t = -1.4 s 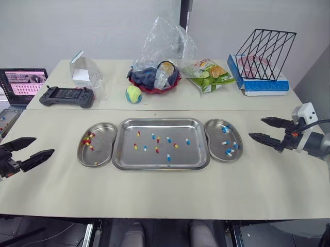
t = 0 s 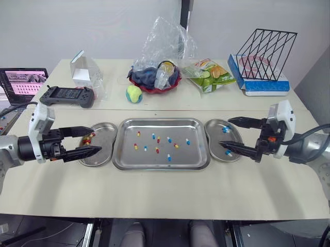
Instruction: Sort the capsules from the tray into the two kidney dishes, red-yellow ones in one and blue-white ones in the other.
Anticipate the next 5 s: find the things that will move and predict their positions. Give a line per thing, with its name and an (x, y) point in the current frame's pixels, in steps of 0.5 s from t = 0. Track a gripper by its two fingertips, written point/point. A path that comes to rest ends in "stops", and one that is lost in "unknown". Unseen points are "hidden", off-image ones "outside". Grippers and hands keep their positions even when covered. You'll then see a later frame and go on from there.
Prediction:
red-yellow capsule: (136, 147) (138, 146) (140, 146) (142, 146) (143, 146) (143, 146) (144, 145) (144, 145) (144, 146) (144, 146) hidden
red-yellow capsule: (138, 134) (141, 133) (143, 133) (145, 133) (146, 133) (146, 133) (146, 133) (146, 133) (145, 133) (145, 133) (139, 134)
blue-white capsule: (145, 149) (148, 148) (150, 148) (152, 148) (152, 148) (152, 148) (152, 148) (152, 148) (152, 148) (152, 148) (146, 149)
blue-white capsule: (153, 136) (156, 136) (158, 136) (160, 136) (160, 136) (160, 136) (160, 136) (160, 136) (160, 136) (160, 136) (154, 136)
red-yellow capsule: (158, 139) (160, 139) (163, 139) (164, 139) (165, 139) (165, 139) (165, 139) (165, 139) (165, 139) (165, 139) (159, 140)
left gripper: (94, 130)/(102, 148) (112, 131)/(117, 147) (129, 132)/(132, 147) (142, 134)/(143, 145) (144, 137)/(143, 148) (144, 138)/(143, 150) (144, 141)/(144, 149) (144, 142)/(143, 150) (145, 144)/(144, 149) (145, 145)/(145, 148) (121, 118)/(120, 121)
right gripper: (227, 120)/(218, 142) (235, 126)/(223, 147) (243, 131)/(228, 152) (250, 136)/(235, 156) (250, 133)/(233, 151) (248, 131)/(231, 149) (248, 129)/(230, 147) (246, 128)/(229, 146) (247, 129)/(229, 146) (247, 130)/(230, 147) (243, 125)/(226, 142)

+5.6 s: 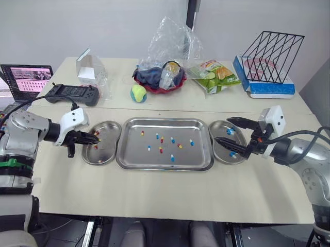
red-yellow capsule: (100, 140) (104, 144) (111, 138) (114, 133) (115, 133) (117, 132) (122, 130) hidden hidden hidden hidden
left gripper: (99, 139)/(98, 142) (90, 126)/(95, 137) (50, 120)/(66, 133) (17, 133)/(39, 140) (11, 132)/(34, 138) (30, 120)/(50, 127) (114, 107)/(123, 122) (136, 117)/(149, 129) (142, 128)/(154, 134) (143, 131)/(153, 135) (143, 131)/(154, 135)
right gripper: (226, 119)/(213, 138) (232, 120)/(219, 138) (259, 114)/(242, 128) (281, 118)/(264, 127) (282, 120)/(265, 128) (263, 123)/(250, 135) (247, 132)/(237, 151) (253, 135)/(238, 154) (253, 133)/(239, 152) (251, 132)/(237, 151) (248, 134)/(234, 152)

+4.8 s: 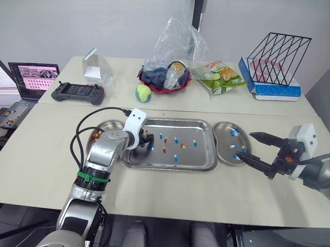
red-yellow capsule: (146, 133) (147, 133) hidden hidden hidden hidden hidden (104, 143) (104, 141) stops
left gripper: (143, 131)/(154, 135) (144, 131)/(155, 134) (145, 131)/(153, 133) (146, 130)/(151, 132) (117, 112)/(120, 114) (94, 119)/(97, 121) (96, 128)/(100, 131) (94, 131)/(102, 137) (60, 120)/(76, 129) (19, 126)/(41, 128) (16, 132)/(40, 134)
right gripper: (249, 134)/(235, 152) (246, 133)/(233, 151) (246, 131)/(232, 149) (245, 129)/(231, 148) (235, 123)/(224, 142) (224, 122)/(215, 141) (229, 126)/(220, 145) (236, 129)/(228, 148) (247, 125)/(236, 141) (281, 115)/(261, 124) (289, 117)/(268, 125)

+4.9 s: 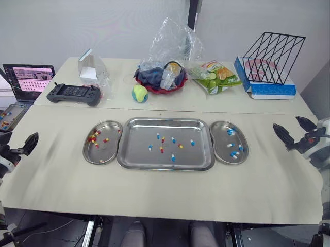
red-yellow capsule: (119, 131) (117, 132) (115, 132) (114, 132) stops
red-yellow capsule: (106, 140) (103, 141) (102, 142) (101, 142) stops
left gripper: (12, 132)/(38, 132) (31, 132)/(51, 139) (46, 132)/(62, 143) (58, 132)/(71, 145) (62, 132)/(75, 145) (57, 129)/(71, 141) (56, 126)/(70, 139) (56, 125)/(70, 138) (59, 126)/(73, 139) (69, 128)/(81, 143) (76, 130)/(87, 146)
right gripper: (295, 117)/(273, 123) (265, 119)/(248, 129) (226, 123)/(212, 135) (174, 131)/(160, 145) (147, 136)/(135, 147) (145, 143)/(135, 151) (145, 147)/(136, 152) (145, 148)/(140, 150) (145, 136)/(142, 138) (184, 128)/(181, 130) (226, 124)/(219, 129)

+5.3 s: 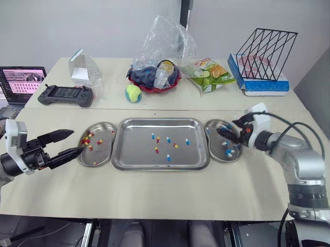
blue-white capsule: (209, 132) (208, 129) (207, 128) (208, 128) (208, 128) hidden (202, 128) (202, 128) (202, 128) hidden hidden
red-yellow capsule: (158, 139) (158, 140) (157, 140) (158, 139) (157, 140) (155, 140) hidden hidden hidden hidden (151, 144)
left gripper: (74, 131)/(85, 148) (57, 132)/(71, 148) (41, 139)/(59, 152) (40, 138)/(58, 150) (46, 135)/(64, 148) (54, 136)/(70, 151) (53, 137)/(70, 153) (53, 141)/(70, 156) (52, 139)/(70, 153) (54, 136)/(72, 150) (57, 133)/(74, 147)
right gripper: (232, 121)/(217, 130) (260, 107)/(242, 118) (272, 132)/(255, 138) (272, 132)/(255, 138) (250, 127)/(234, 136) (183, 112)/(174, 126) (144, 123)/(141, 136) (142, 129)/(139, 139) (146, 133)/(143, 138) (155, 125)/(153, 127) (169, 108)/(167, 110)

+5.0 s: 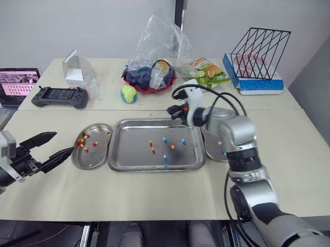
red-yellow capsule: (109, 133) (109, 133) (111, 132) (112, 132) (111, 133) (113, 132) (115, 132) (116, 132) hidden hidden hidden
blue-white capsule: hidden (204, 128) (206, 128) (207, 128) (205, 128) (207, 128) (208, 129) stops
red-yellow capsule: (151, 144) (151, 143) (152, 143) (153, 143) (153, 143) (154, 143) (155, 143) (157, 143) stops
left gripper: (57, 133)/(74, 147) (64, 129)/(79, 144) (62, 127)/(77, 141) (49, 131)/(67, 143) (32, 138)/(53, 148) (62, 132)/(78, 144) (92, 126)/(104, 141) (125, 129)/(131, 147) (151, 139)/(152, 158) (161, 141)/(160, 156) (167, 142)/(166, 156)
right gripper: (169, 108)/(167, 110) (203, 121)/(200, 123) (247, 109)/(234, 114) (279, 108)/(258, 113) (297, 125)/(275, 129) (287, 128)/(269, 134) (276, 130)/(262, 140) (271, 133)/(257, 144) (274, 135)/(257, 146) (278, 137)/(259, 148) (280, 139)/(261, 150)

